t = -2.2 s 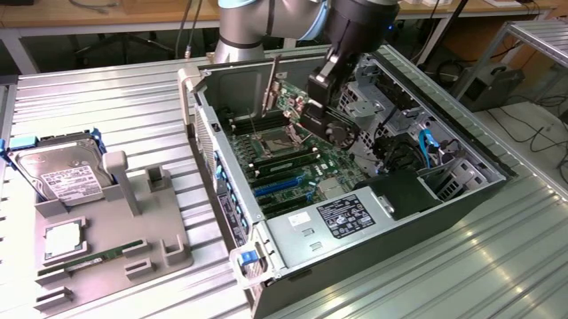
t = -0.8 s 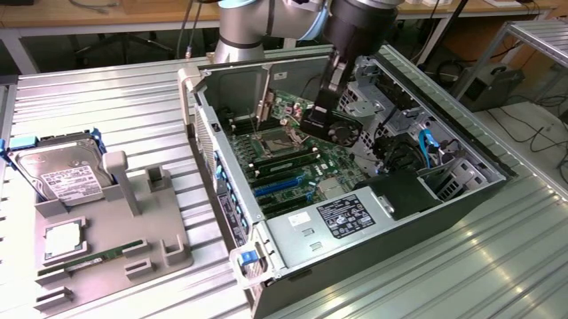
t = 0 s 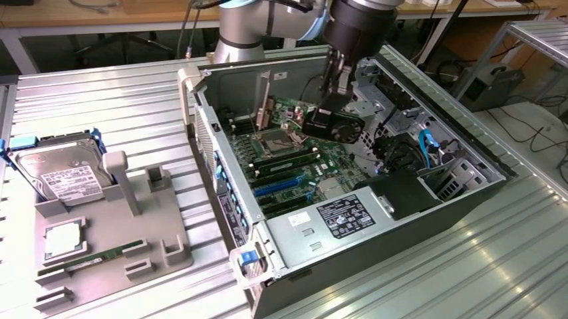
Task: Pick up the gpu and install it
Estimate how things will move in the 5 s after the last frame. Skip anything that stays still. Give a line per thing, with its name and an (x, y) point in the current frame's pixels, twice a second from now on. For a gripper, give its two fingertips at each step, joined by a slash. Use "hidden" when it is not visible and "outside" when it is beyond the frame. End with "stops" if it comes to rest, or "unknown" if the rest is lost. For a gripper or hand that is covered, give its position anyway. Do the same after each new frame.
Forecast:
graphics card with black fan: (311, 117) (311, 120) (311, 122) (311, 125) (310, 130) (308, 135) (304, 141) (303, 143) stops
gripper: (320, 114)/(320, 121) (321, 114)/(321, 121) (320, 116)/(322, 123) (319, 118)/(322, 125) (318, 121)/(322, 128) (315, 127)/(320, 134) (311, 133)/(315, 140) (310, 134)/(314, 141) stops

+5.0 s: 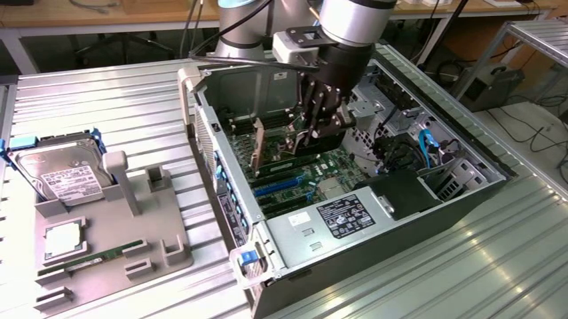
graphics card with black fan: (299, 144) (294, 150) (289, 156) (287, 160) (285, 164) (284, 167) (282, 170) (282, 172) stops
gripper: (306, 136)/(311, 143) (300, 143)/(304, 151) (294, 150)/(299, 157) (293, 154)/(297, 162) (291, 158)/(295, 165) (289, 161)/(293, 168) (288, 163)/(292, 170) (287, 165)/(291, 172) (286, 166)/(290, 174) stops

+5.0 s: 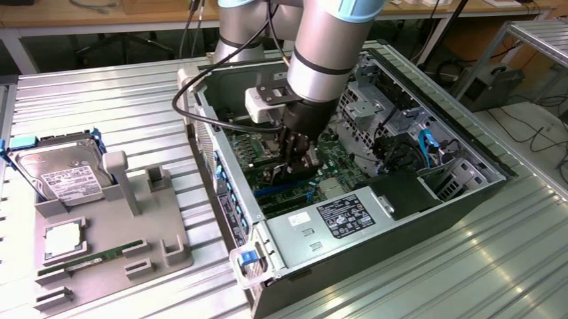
gripper: (283, 168)/(287, 176) (282, 169)/(286, 177) (282, 169)/(285, 177) (281, 170)/(285, 177) (280, 171)/(284, 178) (280, 173)/(283, 180) (279, 166)/(286, 180) (281, 158)/(288, 172) (281, 159)/(284, 164) (279, 163)/(279, 163) (278, 164)/(278, 165)

